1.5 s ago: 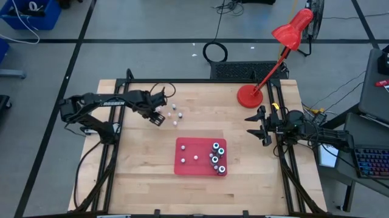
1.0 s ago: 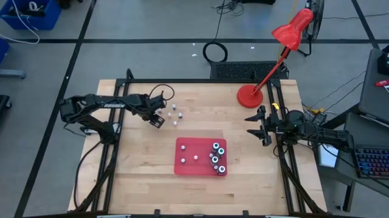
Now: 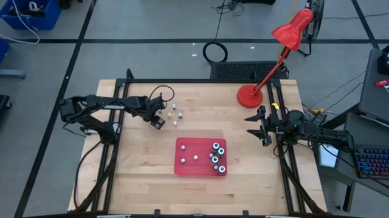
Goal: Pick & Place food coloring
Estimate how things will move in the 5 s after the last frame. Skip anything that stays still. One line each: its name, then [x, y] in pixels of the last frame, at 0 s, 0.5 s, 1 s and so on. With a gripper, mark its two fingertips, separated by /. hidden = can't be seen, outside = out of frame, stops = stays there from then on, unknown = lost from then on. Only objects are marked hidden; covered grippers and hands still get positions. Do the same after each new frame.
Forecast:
robot's left gripper: [151, 117]/[156, 121] [151, 117]/[156, 121] [153, 119]/[154, 120] [159, 131]/[161, 132] [182, 142]/[183, 144] [196, 145]/[197, 147] [194, 147]/[195, 149] [191, 146]/[193, 151] [177, 109]/[182, 114] [173, 114]/[178, 119] [172, 118]/[176, 123]

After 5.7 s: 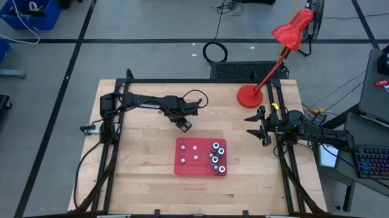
robot's left gripper: [174, 118]/[178, 122] [172, 121]/[176, 126] [174, 122]/[177, 125] [175, 123]/[177, 124] [181, 140]/[182, 142] [189, 153]/[190, 155] [190, 152]/[191, 154] [191, 152]/[192, 155] [193, 152]/[196, 159] [186, 137]/[189, 144] [161, 112]/[167, 117]

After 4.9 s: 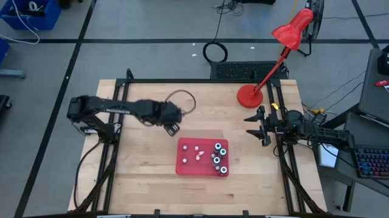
robot's left gripper: [166, 116]/[171, 121] [156, 103]/[162, 107] [152, 109]/[158, 111] [157, 108]/[163, 111] [159, 109]/[164, 112] [158, 111]/[163, 113] [160, 113]/[161, 114] [176, 131]/[177, 133] [198, 148]/[198, 151] [196, 154]/[196, 157] [192, 156]/[192, 159]

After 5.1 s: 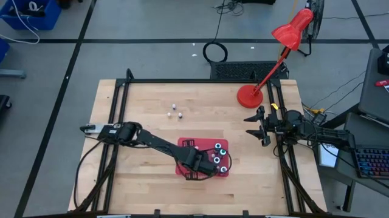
robot's left gripper: [191, 156]/[191, 158] [193, 159]/[193, 161] [192, 157]/[193, 164] [193, 141]/[194, 150] [172, 106]/[177, 113] [162, 109]/[168, 112] [168, 111]/[173, 115] [169, 114]/[174, 118] [168, 113]/[173, 116] [170, 115]/[172, 117] [176, 136]/[176, 138]

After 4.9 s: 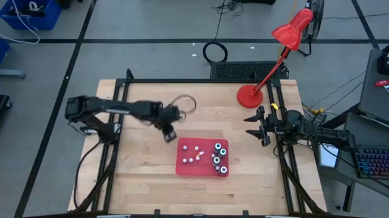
robot's left gripper: [171, 128]/[172, 130] [190, 162]/[190, 166] [190, 167]/[190, 170] [189, 171]/[189, 174] [190, 170]/[190, 175] [190, 170]/[190, 175] [188, 149]/[189, 155] [178, 111]/[181, 116] [171, 96]/[177, 99] [170, 101]/[176, 104] [171, 105]/[177, 108]

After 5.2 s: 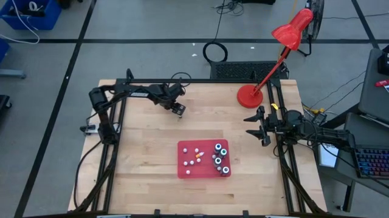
robot's left gripper: [171, 105]/[177, 109] [173, 106]/[178, 110] [172, 105]/[177, 109] [174, 108]/[176, 109] [196, 126]/[197, 129] [207, 132]/[208, 136] [210, 150]/[210, 153] [208, 159]/[209, 162] [210, 162]/[210, 166] [210, 162]/[210, 166] [213, 157]/[213, 161]

